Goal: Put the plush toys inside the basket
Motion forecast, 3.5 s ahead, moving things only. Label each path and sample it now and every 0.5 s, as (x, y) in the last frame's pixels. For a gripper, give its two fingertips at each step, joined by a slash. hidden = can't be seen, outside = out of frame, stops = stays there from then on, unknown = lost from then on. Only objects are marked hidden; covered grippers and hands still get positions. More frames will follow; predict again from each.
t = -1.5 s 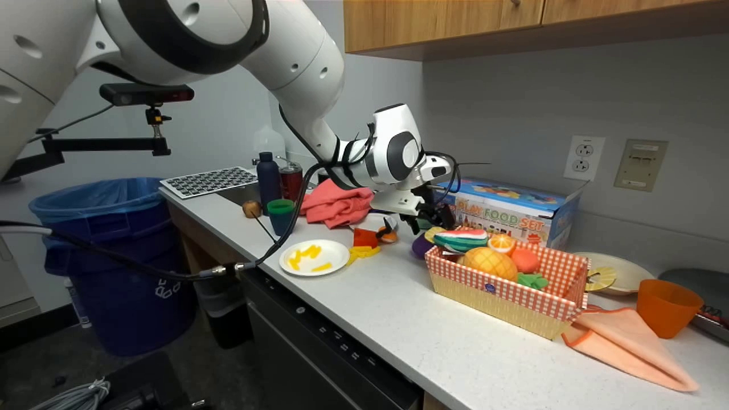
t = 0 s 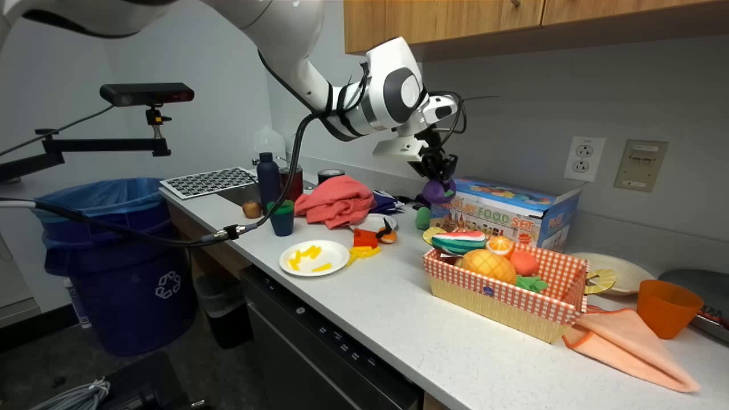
purple plush eggplant: (439, 190) (491, 195) (529, 223) (512, 249) (555, 280) (544, 290) (539, 295) (539, 295)
gripper: (447, 190)/(440, 189) (501, 193)/(494, 192) (538, 224)/(530, 222) (519, 249)/(507, 244) (512, 225)/(486, 215) (486, 189)/(459, 183) (462, 187)/(435, 179) (456, 191)/(428, 181)

